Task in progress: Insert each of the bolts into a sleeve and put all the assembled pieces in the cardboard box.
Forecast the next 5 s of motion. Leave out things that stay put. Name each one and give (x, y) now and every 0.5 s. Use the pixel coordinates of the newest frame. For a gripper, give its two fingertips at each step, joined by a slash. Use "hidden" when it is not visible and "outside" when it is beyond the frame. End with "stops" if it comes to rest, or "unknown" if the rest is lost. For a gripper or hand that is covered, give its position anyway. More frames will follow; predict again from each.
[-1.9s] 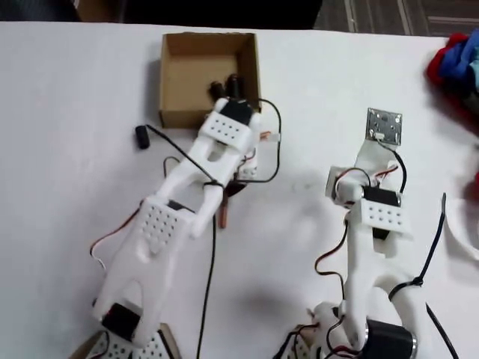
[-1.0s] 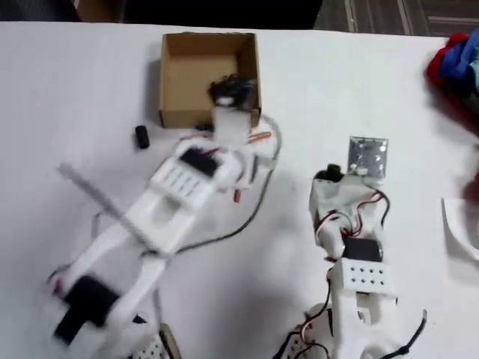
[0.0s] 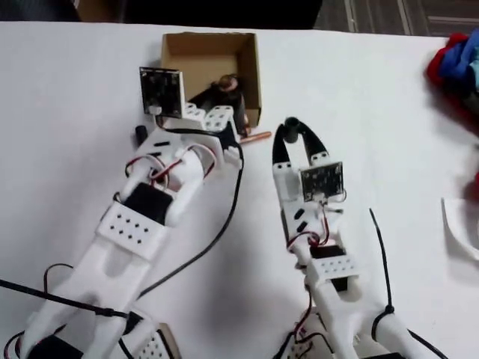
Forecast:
copper bolt: (228, 91) (238, 88) (247, 86) (253, 87) (258, 89) (258, 92) (258, 96) (265, 108) (268, 117) (266, 121) (264, 128)
black sleeve: (291, 130) (283, 135) (276, 140) (271, 141) (266, 140) (269, 137) (269, 137) (271, 138) hidden hidden hidden
left gripper: (219, 87)/(237, 86) (229, 83)/(247, 84) (239, 80)/(257, 82) (245, 81)/(263, 83) (251, 83)/(269, 85) (250, 86)/(269, 88) (250, 90)/(268, 92) (258, 103)/(276, 107) (258, 110)/(279, 115) (253, 110)/(281, 118) (249, 111)/(280, 121)
right gripper: (283, 126)/(299, 123) (275, 131)/(291, 129) (268, 137)/(283, 134) (263, 137)/(277, 133) (258, 136)/(272, 132) stops

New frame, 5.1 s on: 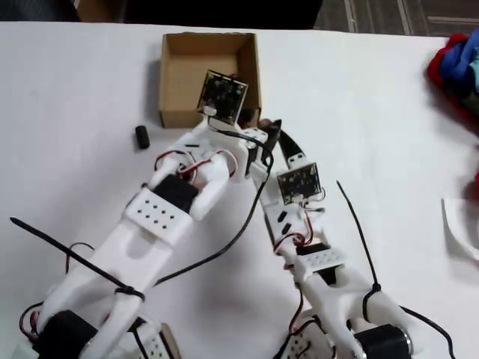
copper bolt: (264, 129) (281, 127) hidden (207, 78) (207, 80) (205, 83) (204, 87) (205, 88) (205, 89) (204, 90) (200, 93)
black sleeve: hidden (281, 133) hidden (207, 76) (207, 78) (205, 82) (204, 85) (205, 87) (205, 87) (203, 89) (198, 92)
left gripper: (249, 111)/(280, 121) (182, 83)/(212, 90) (91, 129)/(122, 121) (91, 147)/(119, 139) (94, 153)/(121, 143) stops
right gripper: (260, 134)/(275, 130) (267, 117)/(283, 115) (252, 89)/(266, 87) (216, 80)/(230, 77) (201, 82)/(215, 79) (199, 86)/(214, 83) (198, 89)/(213, 86) (198, 90)/(213, 87) (198, 91)/(213, 87) (197, 91)/(215, 87) (195, 92)/(219, 87)

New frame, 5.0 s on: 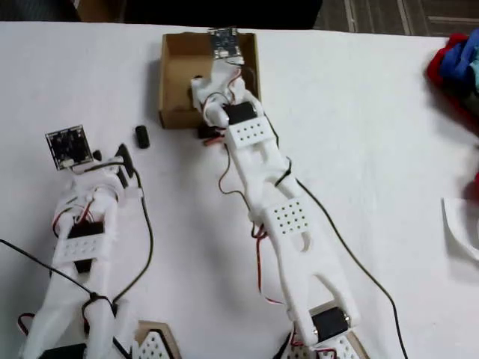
copper bolt: (228, 137) (228, 137) (228, 137) (228, 137) (228, 137) (228, 137) hidden hidden (228, 140) (232, 145) (240, 153)
copper bolt: hidden (249, 140) (249, 140) hidden hidden hidden hidden hidden hidden hidden (259, 154)
left gripper: (97, 153)/(123, 145) (97, 153)/(123, 145) (86, 155)/(112, 146) (69, 159)/(95, 149) (51, 162)/(76, 152) (44, 164)/(69, 153) stops
right gripper: (195, 92)/(219, 87) (226, 91)/(248, 87) (233, 107)/(254, 103) (222, 120)/(243, 115) (208, 131)/(229, 124) (203, 135)/(224, 127) (203, 139)/(224, 131) (203, 141)/(224, 134) (204, 140)/(226, 134) (207, 150)/(228, 142) (210, 168)/(229, 156)

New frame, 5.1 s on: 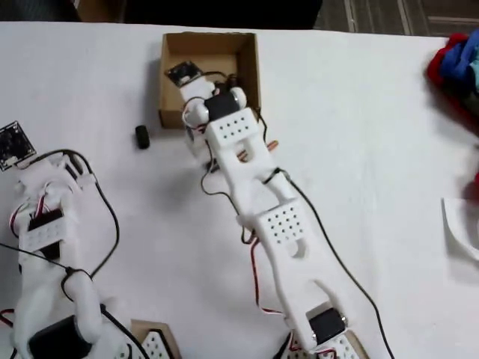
left gripper: (44, 164)/(69, 153) (44, 164)/(69, 153) (44, 164)/(69, 153) (44, 164)/(69, 153) (44, 164)/(69, 153) (44, 164)/(69, 153) (62, 160)/(87, 152) (91, 154)/(117, 150) (158, 154)/(182, 159) (225, 155)/(247, 168) (232, 160)/(250, 172)
right gripper: (210, 171)/(229, 159) (210, 171)/(229, 159) (212, 172)/(230, 161) (213, 173)/(232, 164) (215, 170)/(230, 162) (217, 169)/(230, 163) (228, 150)/(241, 145) (244, 117)/(257, 114) (298, 161)/(312, 160) (352, 204)/(366, 206) (353, 203)/(367, 205)

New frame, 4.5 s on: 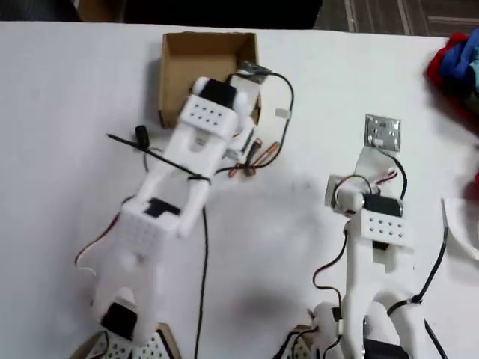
copper bolt: (245, 157) hidden hidden hidden (232, 150) (232, 150) (232, 150) hidden hidden hidden (232, 150)
copper bolt: (262, 159) (262, 159) (262, 160) (261, 162) hidden (195, 217) (213, 225) (213, 225) (213, 225) (205, 220) (191, 199)
left gripper: (225, 155)/(247, 168) (232, 160)/(250, 172) (240, 165)/(254, 177) (245, 171)/(253, 177) (195, 129)/(204, 134) (163, 188)/(168, 204) (168, 187)/(177, 200) (200, 200)/(213, 213) (200, 213)/(214, 225) (194, 228)/(204, 236) (181, 204)/(188, 212)
right gripper: (352, 204)/(366, 206) (353, 203)/(367, 205) (354, 203)/(367, 205) (354, 203)/(367, 205) (354, 203)/(367, 205) (354, 203)/(367, 205) (354, 203)/(367, 205) (367, 204)/(380, 208) (367, 204)/(381, 208) (363, 205)/(376, 209) (363, 205)/(376, 209)

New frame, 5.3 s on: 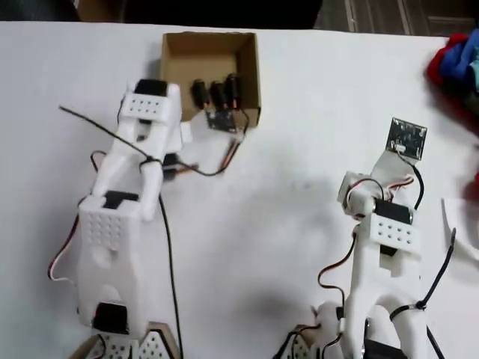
copper bolt: (176, 172) (185, 187) (187, 192) (187, 192) (186, 192) (186, 191) (186, 188) (185, 182) stops
left gripper: (164, 170)/(167, 180) (164, 184)/(171, 204) (166, 164)/(179, 181) (177, 163)/(199, 165) (185, 197)/(206, 191) (182, 200)/(203, 190) (179, 195)/(198, 185) (177, 189)/(196, 180) (175, 188)/(193, 188) (169, 184)/(183, 194) (174, 182)/(193, 190)

